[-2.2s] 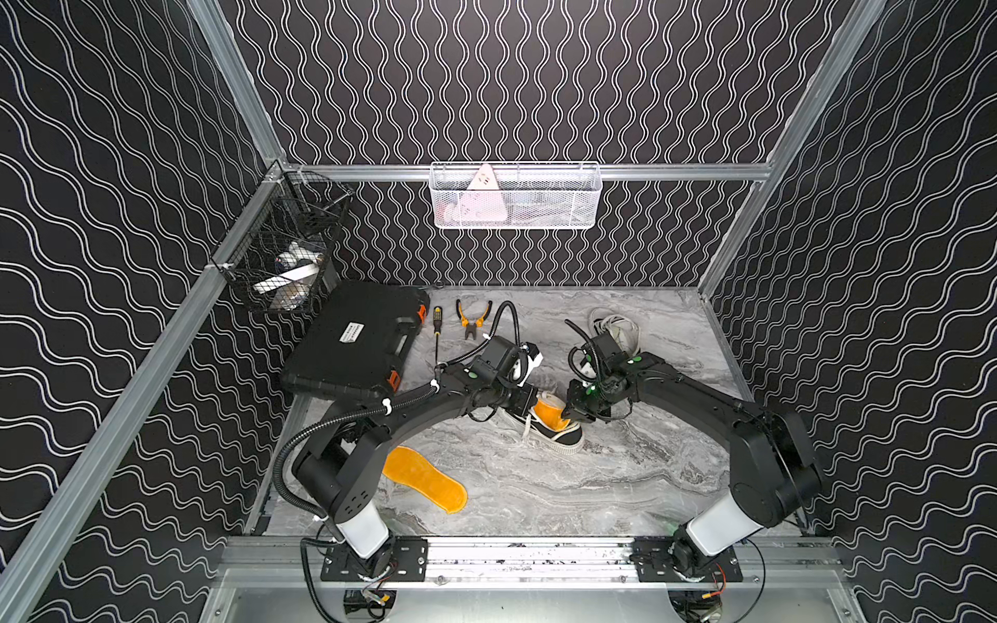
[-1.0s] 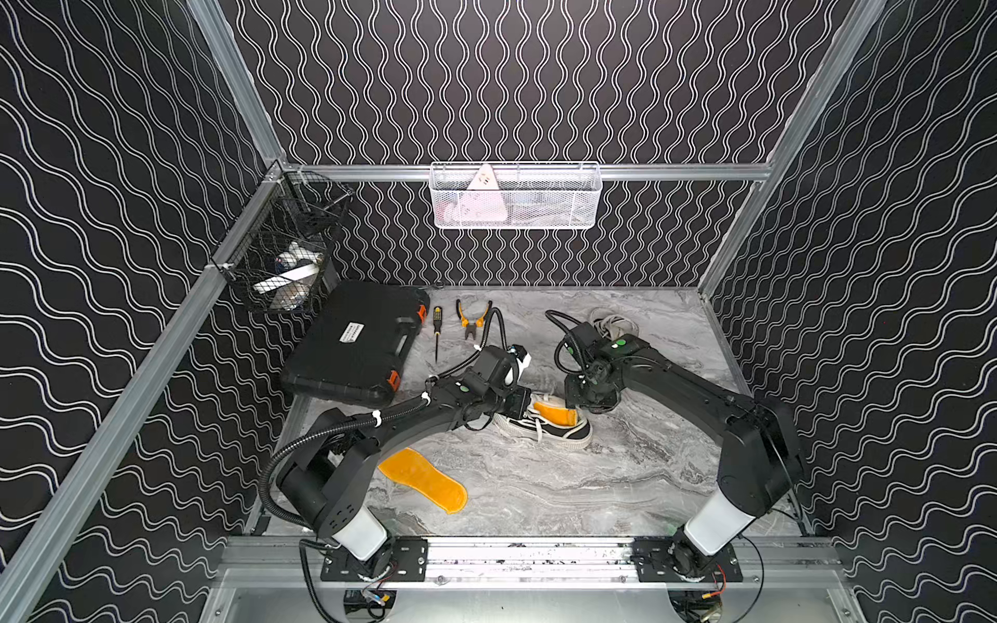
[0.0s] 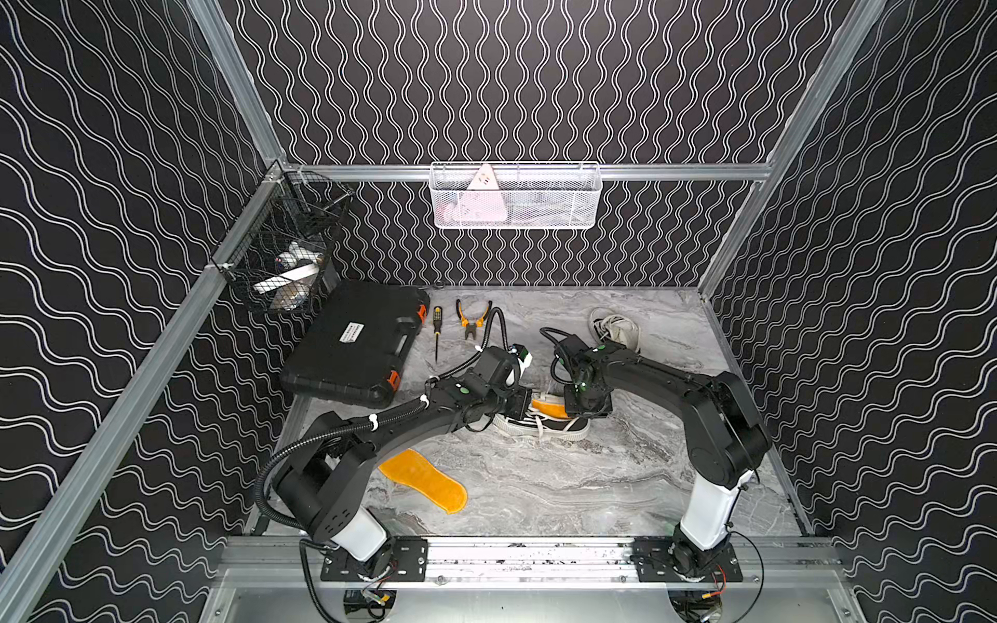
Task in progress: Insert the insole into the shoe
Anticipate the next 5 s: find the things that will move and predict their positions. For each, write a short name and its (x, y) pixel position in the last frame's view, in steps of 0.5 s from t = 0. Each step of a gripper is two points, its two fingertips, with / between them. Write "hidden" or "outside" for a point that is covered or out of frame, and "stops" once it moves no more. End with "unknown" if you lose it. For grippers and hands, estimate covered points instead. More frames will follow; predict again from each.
robot's right gripper: (575, 416)/(592, 416) (572, 399)/(587, 399) (569, 397)/(589, 397) (578, 397)/(583, 396) (568, 402)/(590, 402) (567, 401)/(586, 401) (567, 405)/(583, 405) (564, 398)/(586, 398) (577, 405)/(590, 403) (579, 400)/(595, 397) (579, 411)/(594, 408)

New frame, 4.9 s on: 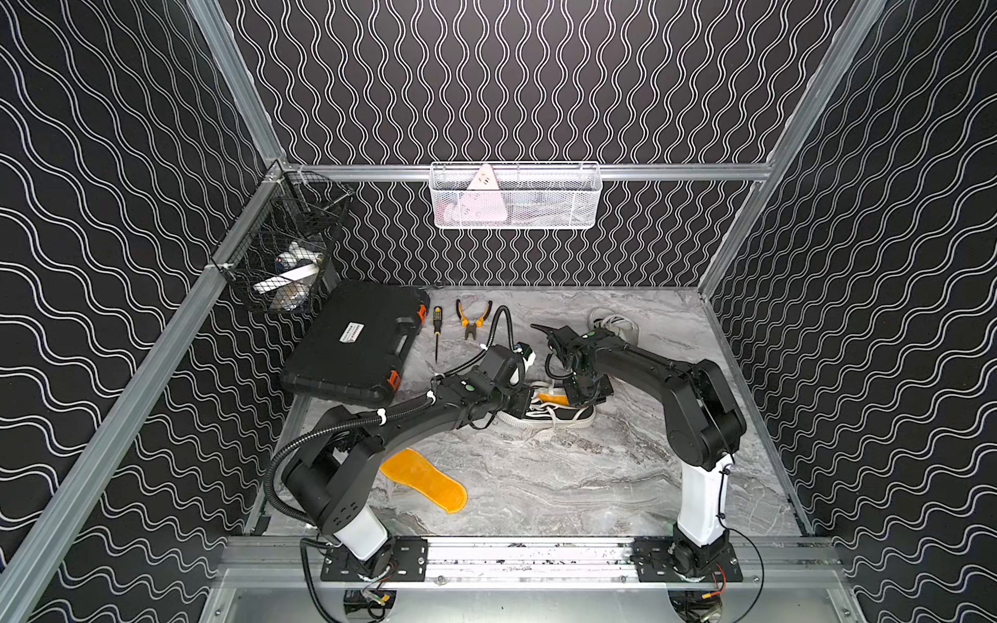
black sneaker with white laces: (548, 408) (539, 411) (539, 411) (539, 411) (540, 410) (541, 408) (542, 407) (538, 409) (529, 396) (521, 371) (514, 352)
orange insole: (548, 399) (541, 403) (541, 403) (541, 403) (541, 403) (542, 403) (542, 404) (540, 402) (531, 386) (522, 362) (514, 344)
robot's left gripper: (528, 396)/(529, 397) (526, 399)/(528, 399) (525, 398)/(526, 398) (525, 397)/(526, 398) (526, 396)/(528, 396) (527, 395)/(528, 396) (527, 395)/(528, 396) (527, 397)/(528, 397) (507, 360)/(531, 362) (464, 382)/(488, 379) (458, 389)/(482, 386)
robot's right gripper: (585, 410)/(592, 408) (563, 403)/(584, 401) (556, 405)/(575, 403) (562, 400)/(574, 397) (571, 412)/(582, 409) (565, 402)/(581, 398) (567, 416)/(588, 410) (553, 405)/(559, 403) (548, 411)/(549, 412) (520, 367)/(532, 374) (522, 349)/(534, 355)

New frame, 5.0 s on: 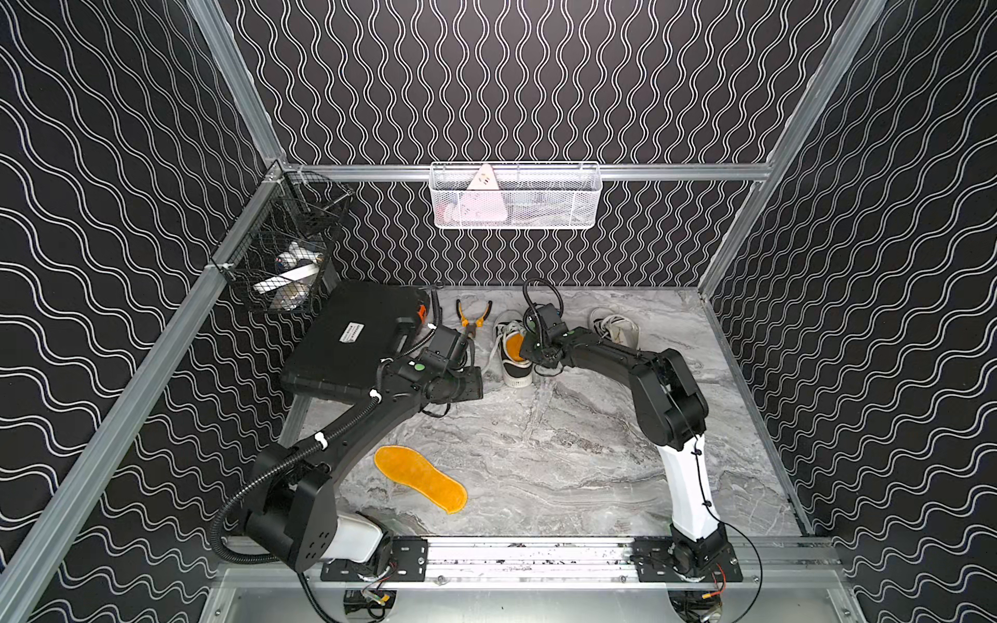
black sneaker with white laces: (618, 346) (618, 346) (619, 346) (618, 349) (609, 356) (566, 393) (561, 400) stops
orange insole: (421, 478) (421, 478) (421, 478) (421, 478) (421, 478) (421, 478) (421, 478) (427, 473) (427, 472) (428, 471) (472, 450)
robot's left gripper: (458, 389)/(482, 386) (459, 389)/(482, 386) (460, 388)/(483, 386) (465, 385)/(488, 383) (463, 381)/(486, 379) (454, 387)/(478, 386) (416, 454)/(441, 446) (419, 481)/(441, 471) (427, 466)/(446, 457) (430, 470)/(439, 467) (480, 437)/(482, 437)
robot's right gripper: (522, 349)/(534, 355) (514, 335)/(524, 340) (575, 297)/(593, 303) (609, 340)/(629, 343) (599, 352)/(601, 352) (548, 386)/(555, 387) (556, 370)/(572, 373) (539, 374)/(556, 376) (535, 372)/(552, 375) (535, 374)/(552, 376) (524, 368)/(540, 370)

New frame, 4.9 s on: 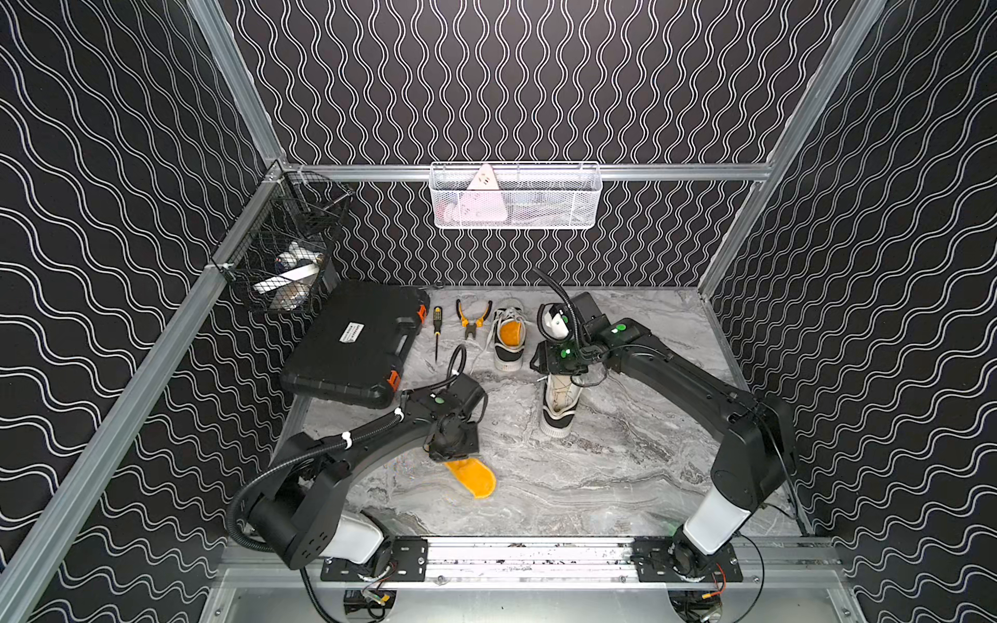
orange insole: (461, 463) (503, 417) (514, 411) (535, 416) (543, 418) (537, 414) (532, 409) (538, 412) (539, 416) (533, 413) (522, 410)
robot's left gripper: (463, 455)/(464, 454) (506, 412)/(507, 412) (517, 406)/(518, 406) (498, 373)/(519, 379) (504, 375)/(517, 382) (515, 383)/(522, 387) (516, 387)/(517, 387) (524, 392)/(525, 393) (525, 391)/(525, 392) (516, 388)/(517, 388) (510, 386)/(511, 386)
robot's right gripper: (531, 365)/(548, 366) (510, 371)/(524, 378) (512, 379)/(513, 379) (528, 373)/(529, 373) (530, 394)/(531, 393) (522, 388)/(523, 388) (523, 387)/(524, 386) (539, 410)/(549, 403) (530, 405)/(536, 398) (519, 419)/(533, 404) (503, 426)/(521, 406)

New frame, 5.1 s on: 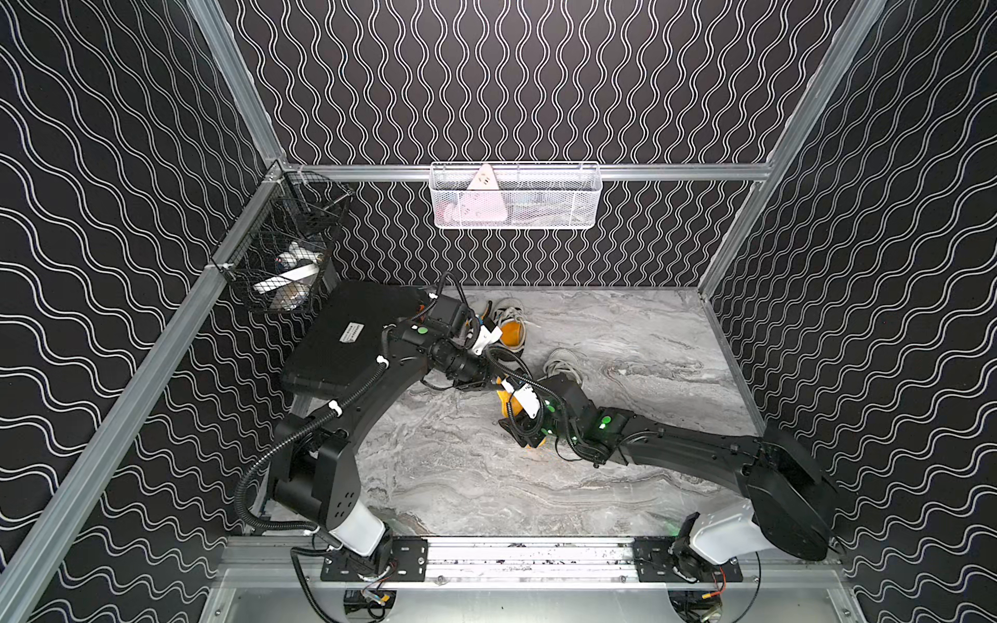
black sneaker with white laces: (561, 400) (561, 400) (561, 400) (561, 400) (561, 400) (561, 400) (561, 400) (561, 400) (561, 400) (561, 400) (539, 410)
orange insole: (519, 410) (516, 407) (506, 405) (509, 402) (510, 404) (521, 400) (560, 382) (607, 406) (617, 414) (614, 417) (590, 439)
robot's left gripper: (508, 386)/(509, 386) (501, 382)/(502, 381) (497, 382)/(498, 381) (490, 380)/(491, 379) (490, 378)/(492, 378) (481, 361)/(497, 359) (505, 368)/(526, 372) (529, 376)/(550, 383) (535, 378)/(556, 384) (540, 378)/(553, 382) (527, 389)/(528, 389)
robot's right gripper: (500, 423)/(518, 403) (499, 412)/(518, 395) (489, 411)/(510, 390) (497, 401)/(509, 387) (496, 405)/(507, 393) (505, 402)/(514, 393) (563, 368)/(575, 367) (605, 392)/(618, 394) (604, 400)/(617, 402) (602, 403)/(613, 405) (576, 425)/(586, 426)

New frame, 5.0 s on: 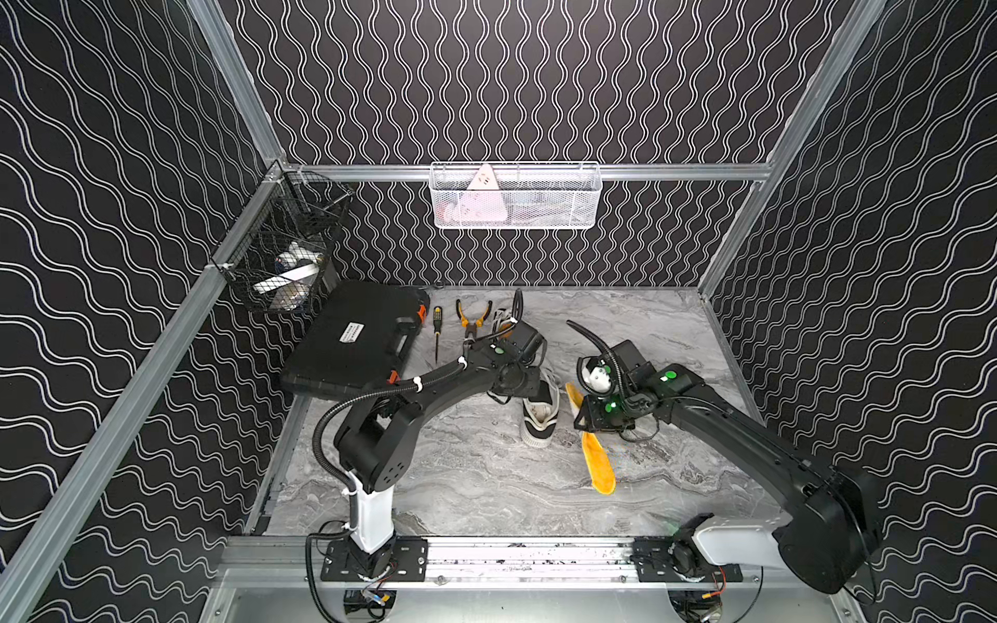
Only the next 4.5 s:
black sneaker with white laces: (539, 410) (549, 440) (550, 441) (549, 440) (544, 434) stops
orange insole: (590, 439) (601, 433) (615, 426) (618, 431) (611, 436) (589, 441) (576, 463) (561, 451) (555, 441) (556, 439)
robot's left gripper: (527, 389)/(528, 389) (524, 412)/(543, 413) (550, 431)/(560, 441) (543, 433)/(554, 448) (545, 414)/(546, 415) (527, 401)/(528, 402) (528, 406)/(529, 406) stops
robot's right gripper: (576, 425)/(586, 426) (587, 419)/(598, 420) (602, 413)/(612, 416) (606, 416)/(617, 419) (605, 421)/(616, 424) (573, 422)/(583, 422) (556, 457)/(565, 455) (541, 439)/(555, 437) (532, 432)/(553, 428) (541, 420)/(565, 419)

